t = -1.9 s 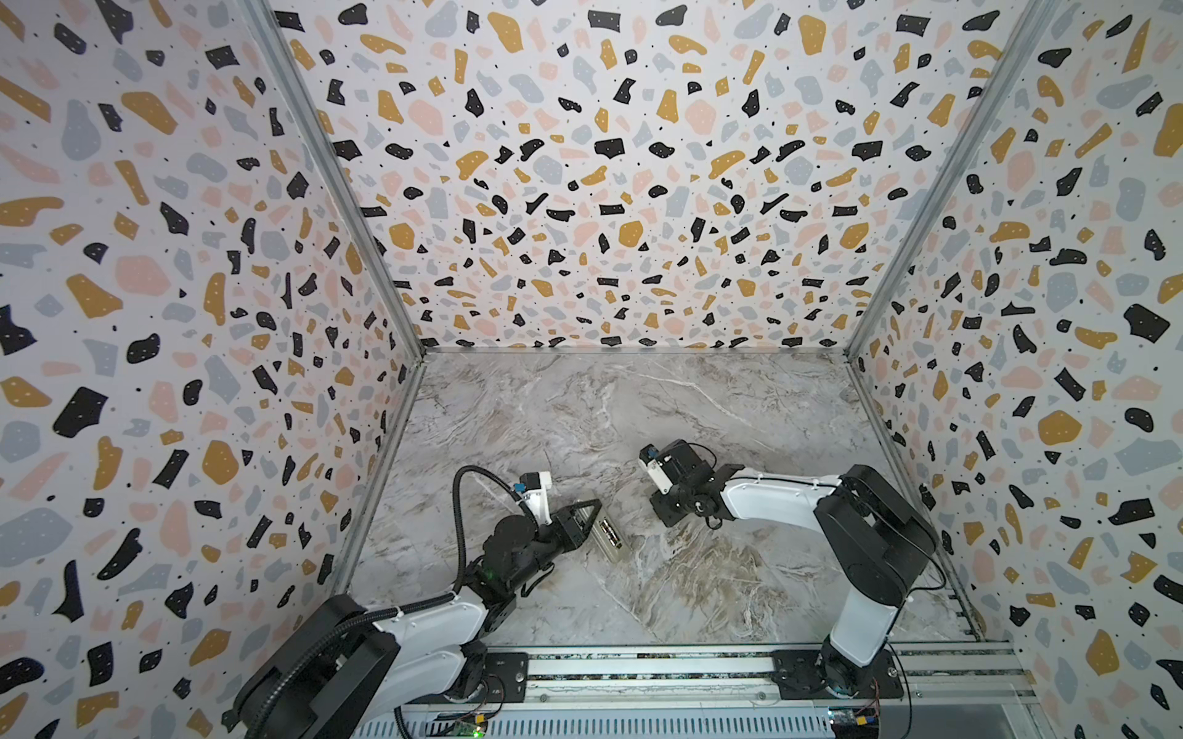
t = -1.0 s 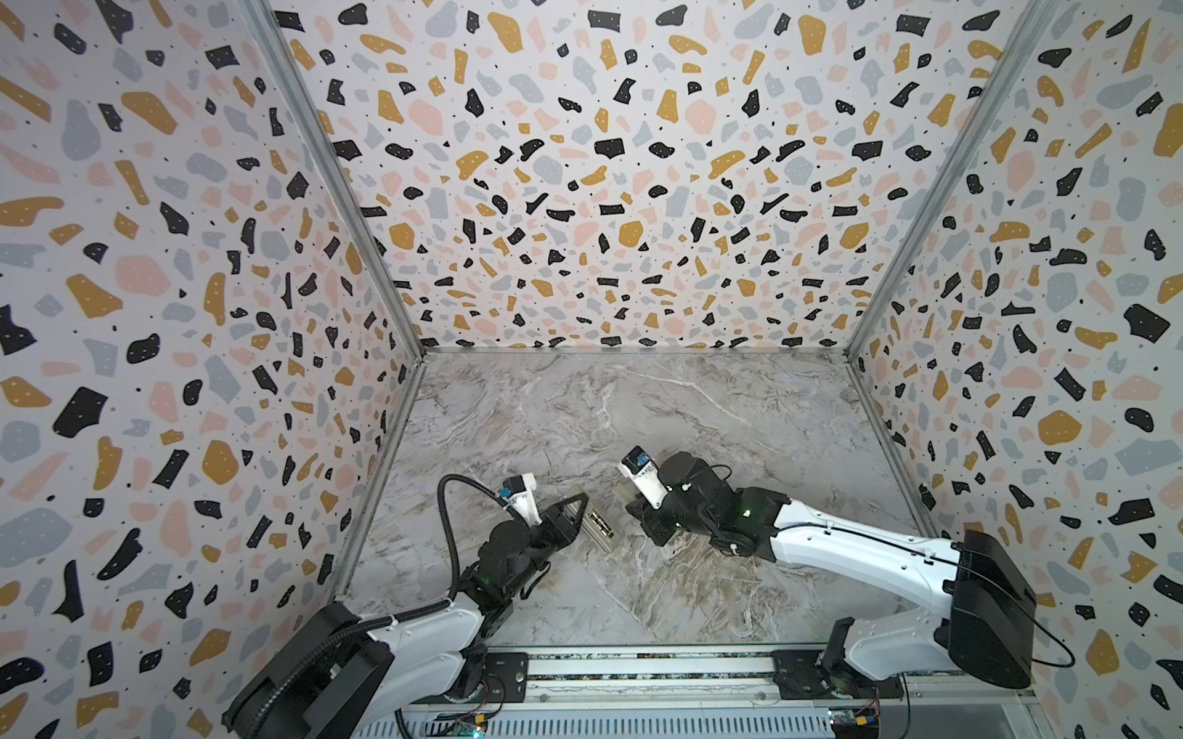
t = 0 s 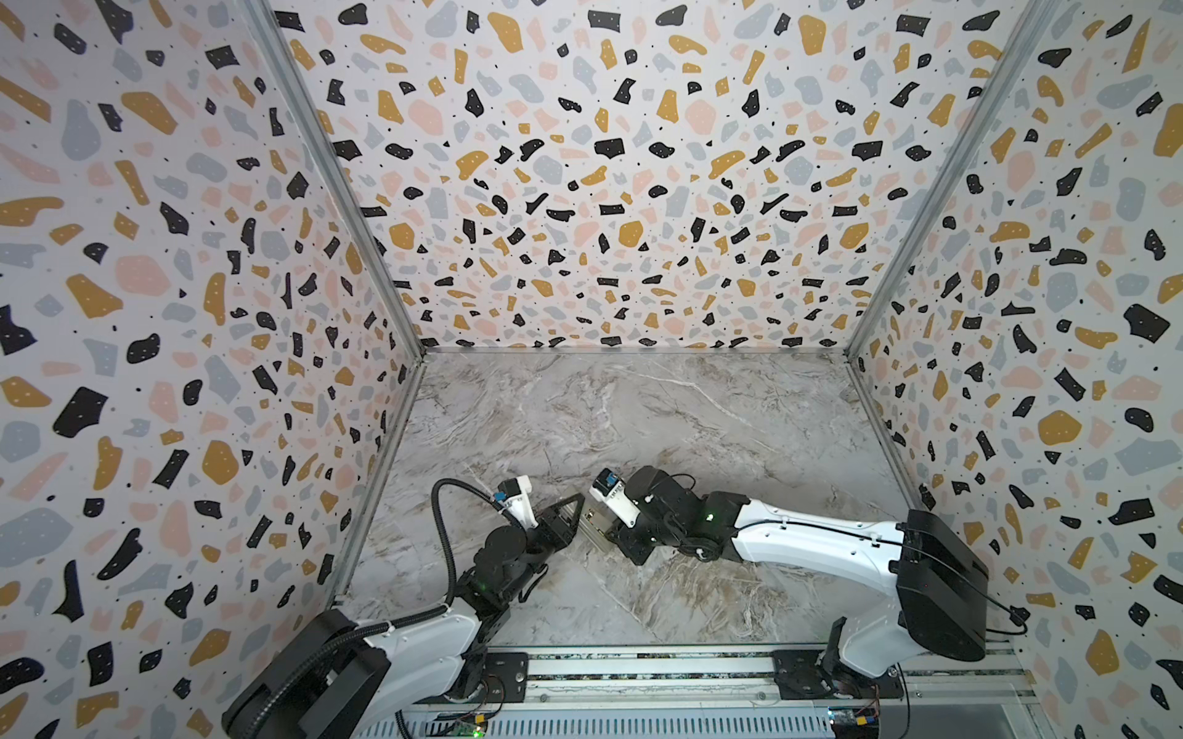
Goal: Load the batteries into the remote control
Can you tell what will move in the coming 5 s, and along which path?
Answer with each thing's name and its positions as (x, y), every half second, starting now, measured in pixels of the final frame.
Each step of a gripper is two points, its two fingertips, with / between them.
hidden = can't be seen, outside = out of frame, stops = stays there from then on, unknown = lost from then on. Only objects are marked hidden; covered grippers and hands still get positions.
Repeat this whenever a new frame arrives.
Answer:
robot's right gripper: (606, 537)/(613, 527) (603, 535)/(610, 525) (601, 536)/(608, 527) (600, 537)/(608, 527) (596, 536)/(607, 523) (592, 540)/(615, 512) (612, 532)/(636, 507) (614, 536)/(637, 513) (615, 543)/(637, 521) (613, 545)/(634, 523) (612, 540)/(639, 511)

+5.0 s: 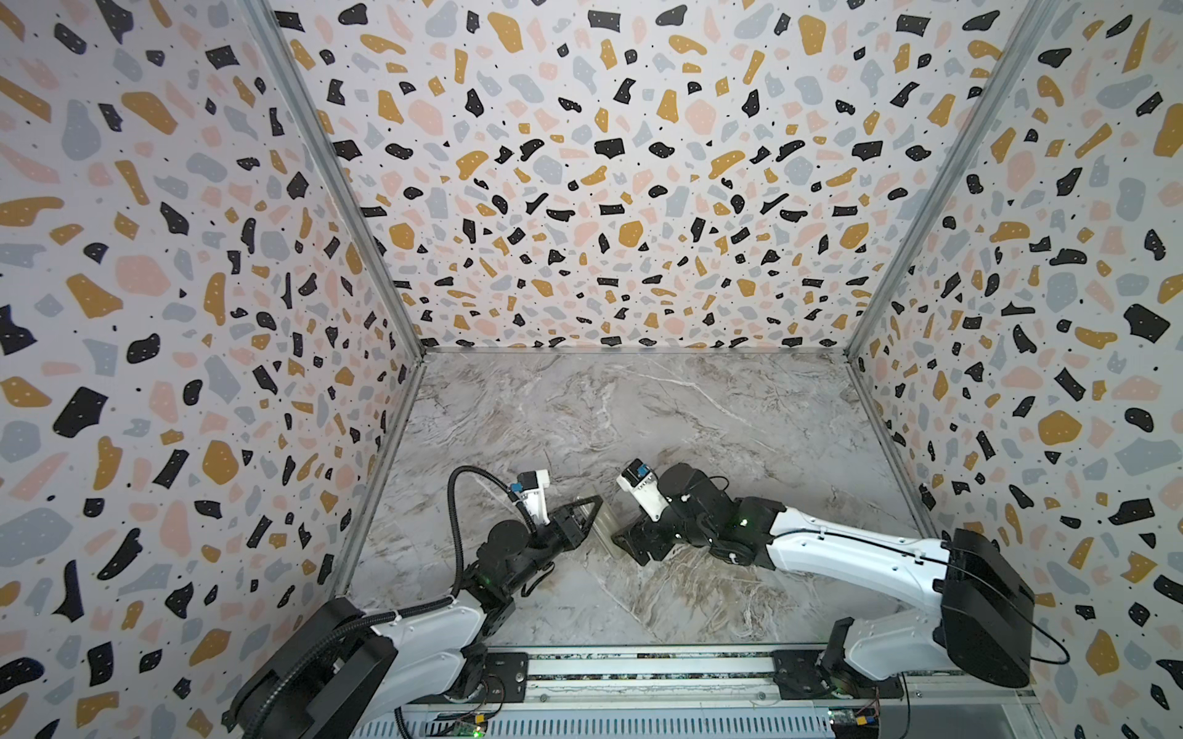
white remote control: (608, 527) (608, 521) (608, 519) (616, 511) (625, 501) (633, 502) (642, 504) (645, 506) (644, 506) (641, 499) (627, 491)
white battery cover: (614, 534) (614, 528) (614, 527) (622, 519) (632, 510) (640, 511) (648, 513) (651, 515) (649, 515) (647, 508) hidden
robot's left gripper: (596, 501)/(600, 500) (594, 497)/(598, 495) (594, 497)/(597, 495) (594, 497)/(598, 495) (595, 498)/(614, 496) (622, 494)/(642, 518) (640, 487)/(654, 527) (662, 503)/(669, 538) (662, 508)/(667, 533) (659, 498)/(667, 520) (636, 486)/(654, 499)
robot's right gripper: (612, 540)/(639, 511) (605, 546)/(632, 515) (605, 543)/(624, 521) (607, 541)/(622, 523) (629, 531)/(645, 515) (647, 513)/(657, 493) (653, 539)/(653, 511) (655, 546)/(651, 517) (654, 549)/(649, 521) (654, 550)/(651, 499) (659, 526)/(672, 479)

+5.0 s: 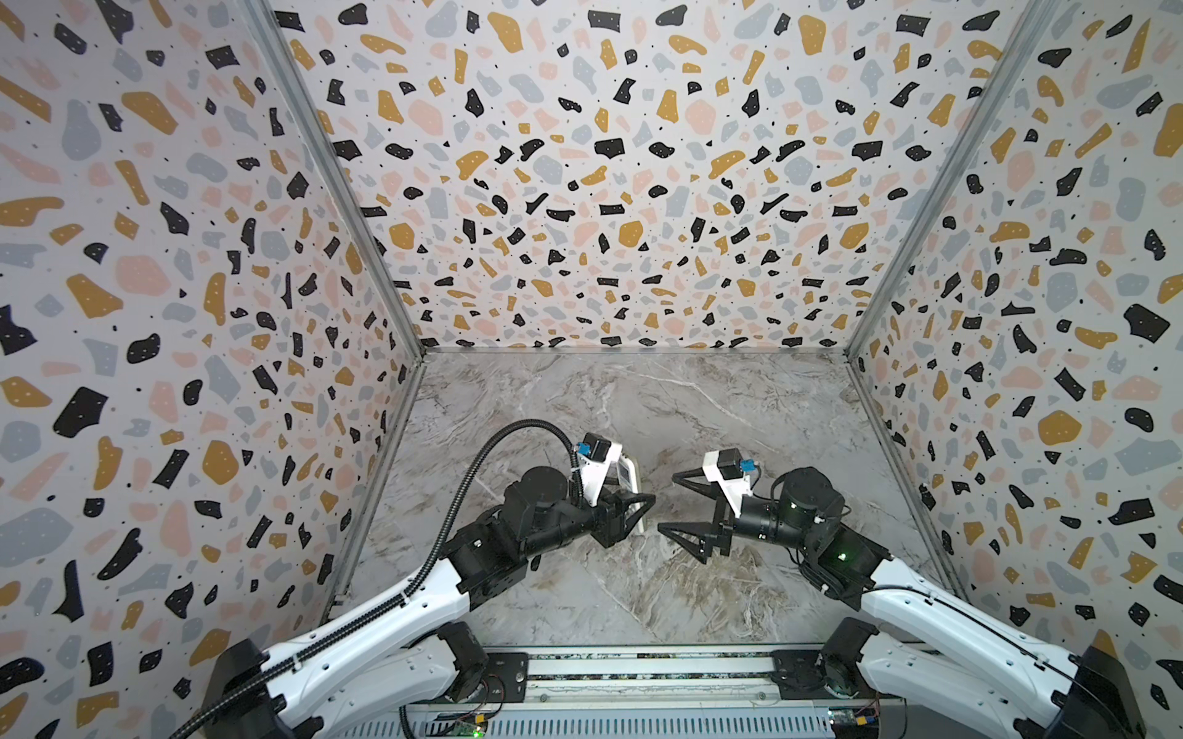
white remote control: (627, 491) (612, 499) (604, 504) (599, 509) (596, 523) (592, 541) stops
robot's left gripper: (636, 486)/(654, 499) (614, 501)/(634, 510) (602, 504)/(623, 511) (597, 510)/(618, 515) (593, 523)/(614, 527) (585, 540)/(606, 543) (584, 541)/(606, 543) (584, 540)/(606, 542) (584, 540)/(606, 541) (580, 542)/(605, 543) (574, 540)/(610, 543)
robot's right gripper: (659, 526)/(672, 479) (662, 517)/(686, 481) (666, 508)/(695, 477) (671, 505)/(701, 478) (673, 505)/(705, 481) (676, 504)/(707, 482) stops

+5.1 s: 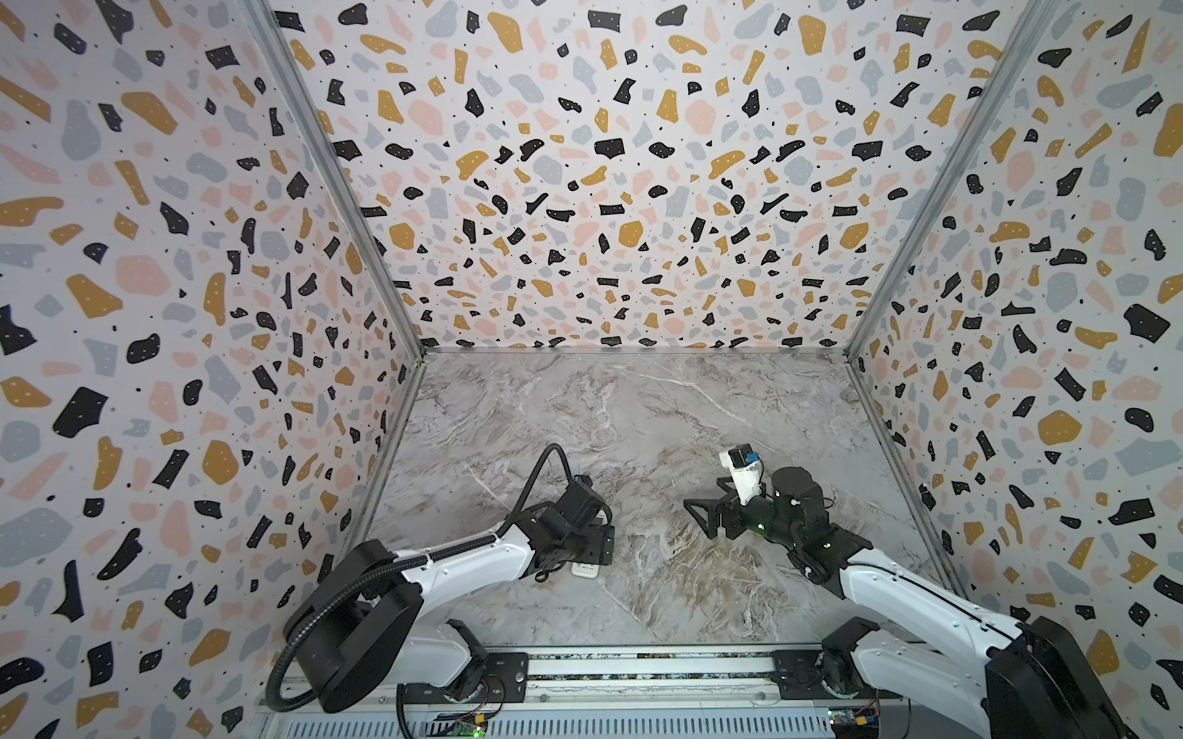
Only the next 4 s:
robot's left gripper: (573, 538)/(612, 541) (541, 503)/(586, 500) (463, 480)/(512, 460) (430, 496)/(477, 470) (422, 491)/(468, 465) (419, 478)/(465, 454) (432, 472)/(479, 455) stops
robot's right gripper: (686, 502)/(717, 483) (705, 492)/(742, 477) (760, 473)/(807, 473) (788, 481)/(839, 488) (771, 470)/(821, 467) (770, 463)/(818, 460) (776, 450)/(824, 450) (771, 456)/(817, 453) (767, 454)/(812, 450)

